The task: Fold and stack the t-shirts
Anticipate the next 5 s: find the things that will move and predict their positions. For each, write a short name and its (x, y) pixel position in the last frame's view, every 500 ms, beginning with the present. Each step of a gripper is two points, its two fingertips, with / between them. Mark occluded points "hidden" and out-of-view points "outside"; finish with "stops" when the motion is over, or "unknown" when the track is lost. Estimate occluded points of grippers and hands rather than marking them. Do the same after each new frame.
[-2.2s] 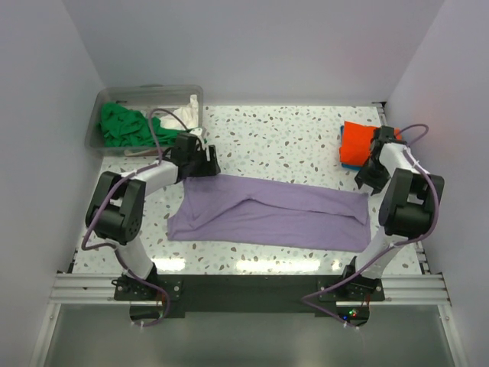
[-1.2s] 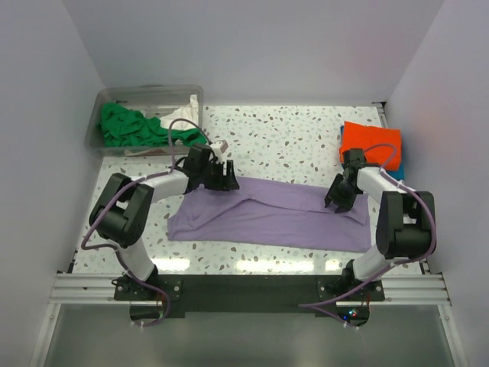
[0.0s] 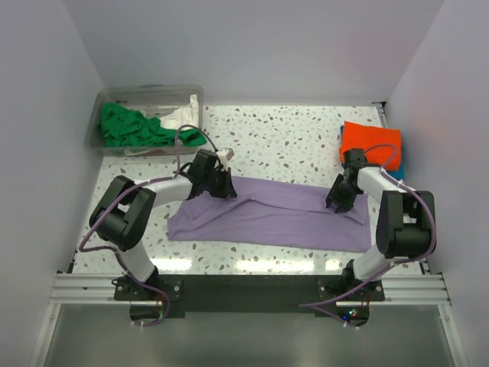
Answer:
purple t-shirt: (269, 213) (269, 213) (269, 213) (269, 213) (271, 213) (276, 211) (282, 209) (288, 202) (287, 200) (282, 199) (275, 197)
robot's left gripper: (236, 195)/(236, 195) (240, 204)/(240, 204) (246, 217)/(249, 218) (243, 204)/(255, 208) (209, 196)/(226, 196) (214, 192)/(231, 193) (233, 173)/(249, 173) (249, 148)/(264, 149) (254, 141)/(268, 143) (237, 156)/(253, 156) (242, 150)/(257, 148)
robot's right gripper: (327, 207)/(335, 211) (327, 207)/(335, 211) (328, 207)/(335, 211) (327, 207)/(335, 210) (319, 197)/(327, 200) (321, 199)/(328, 202) (330, 212)/(338, 214) (328, 219)/(335, 222) (315, 223)/(323, 226) (321, 219)/(331, 221) (314, 235)/(324, 237)

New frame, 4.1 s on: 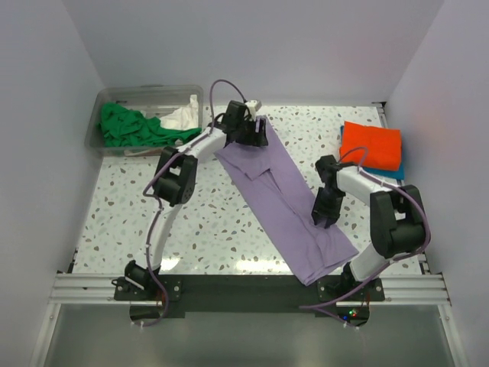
purple t-shirt: (287, 200) (280, 198) (273, 197) (267, 196) (257, 193) (249, 191) stops
robot's left gripper: (253, 141)/(267, 144) (236, 157)/(252, 156) (246, 144)/(261, 144) (245, 135)/(256, 134) (245, 131)/(255, 132) (240, 125)/(251, 126) (217, 147)/(233, 148) (205, 224)/(223, 224) (207, 254)/(223, 252) (217, 267)/(230, 264) (218, 268)/(228, 266)
robot's right gripper: (316, 223)/(325, 226) (319, 224)/(330, 226) (311, 236)/(321, 238) (288, 237)/(298, 238) (261, 237)/(270, 237) (262, 229)/(276, 226) (278, 251)/(292, 249) (282, 261)/(290, 260) (283, 262)/(286, 262) stops

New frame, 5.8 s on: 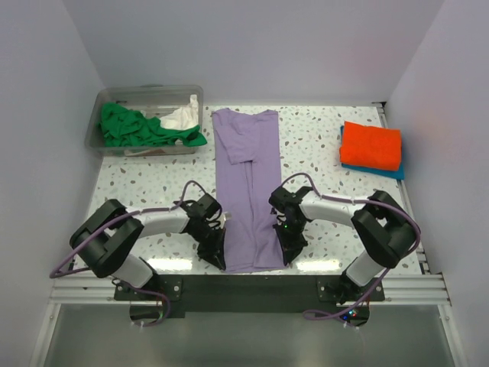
purple t-shirt: (249, 190) (249, 188) (249, 179) (248, 171) (248, 165) (248, 161) (248, 159) (248, 159) (248, 159) (249, 160) (249, 163)
robot's left gripper: (224, 267)/(224, 267) (221, 260)/(221, 260) (230, 232)/(230, 232) (225, 209)/(225, 209) (224, 188)/(224, 188) (221, 170)/(221, 170) (219, 167)/(225, 165) (223, 168)/(235, 167) (239, 192)/(250, 195) (239, 200)/(249, 205) (240, 205)/(251, 211)
robot's right gripper: (286, 264)/(286, 264) (289, 264)/(289, 264) (284, 243)/(285, 243) (278, 213)/(279, 213) (276, 184)/(276, 184) (279, 172)/(279, 172) (276, 164)/(277, 165) (269, 155)/(284, 158) (251, 162)/(266, 165) (247, 169)/(261, 172) (244, 150)/(257, 154)

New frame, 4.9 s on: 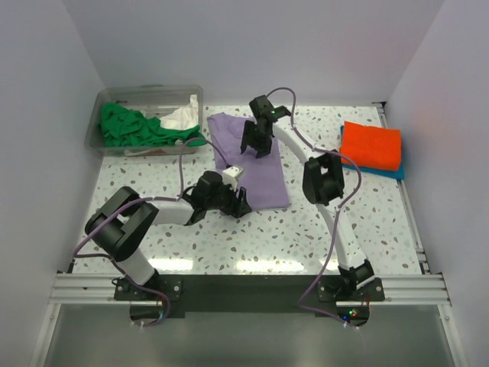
purple t-shirt: (249, 162) (247, 167) (247, 167) (247, 167) (247, 167) (247, 167) (247, 167) (247, 168) (248, 171) (253, 182) (259, 189)
robot's left gripper: (241, 204)/(251, 210) (230, 202)/(244, 209) (210, 202)/(226, 204) (210, 215)/(225, 216) (210, 218)/(223, 219) (214, 218)/(223, 218) (221, 217)/(221, 217) (218, 217)/(218, 217) (218, 216)/(218, 216) (216, 222)/(216, 222) (221, 204)/(221, 204)
robot's right gripper: (243, 152)/(257, 156) (264, 137)/(279, 142) (278, 200)/(292, 203) (279, 211)/(288, 213) (282, 215)/(287, 216) (284, 215)/(285, 216) (284, 215)/(284, 215) (288, 214)/(288, 214) (291, 209)/(291, 209) (301, 214)/(301, 214) (303, 195)/(304, 195)

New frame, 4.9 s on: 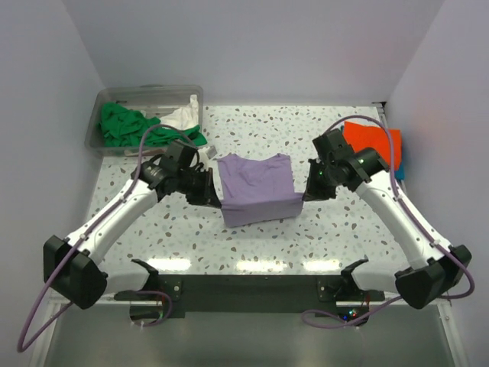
purple t-shirt: (259, 190) (261, 187) (260, 182) stops
robot's left gripper: (220, 206)/(220, 206) (222, 185)/(222, 185) (221, 169)/(221, 169) (221, 165)/(221, 165) (215, 159)/(226, 157) (214, 165)/(227, 162) (214, 180)/(227, 177) (219, 183)/(225, 181) (223, 184)/(224, 184) stops
robot's right gripper: (305, 198)/(305, 198) (296, 165)/(296, 165) (287, 147)/(287, 147) (283, 144)/(283, 144) (274, 142)/(291, 143) (279, 157)/(302, 160) (282, 159)/(302, 163) (279, 167)/(297, 172) (277, 168)/(293, 173) (270, 168)/(283, 173) (264, 175)/(268, 176)

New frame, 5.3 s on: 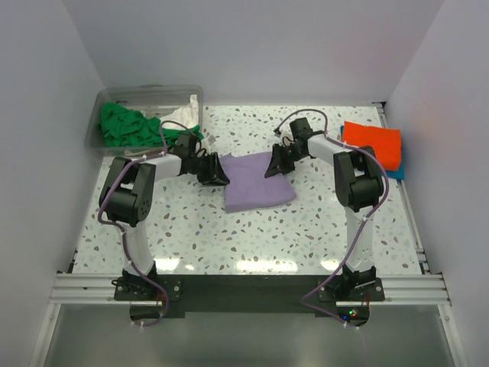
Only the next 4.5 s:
purple t-shirt: (256, 182) (291, 178) (314, 165) (333, 150) (348, 138) (355, 132) (363, 124) (366, 129) (368, 138) (370, 144)
robot's left gripper: (223, 183)/(229, 182) (221, 183)/(227, 181) (220, 187)/(227, 185) (220, 190)/(226, 188) (218, 194)/(225, 192) (218, 195)/(224, 193) (218, 195)/(224, 193) (218, 195)/(224, 193) (215, 193)/(222, 191) (214, 190)/(221, 188)
robot's right gripper: (268, 177)/(269, 177) (306, 172)/(307, 172) (335, 151)/(337, 151) (349, 134)/(351, 135) (355, 124)/(357, 125) (366, 119)/(369, 120) (370, 109)/(372, 110) (377, 112)/(379, 113) (383, 131)/(385, 132) (387, 134)/(409, 141)

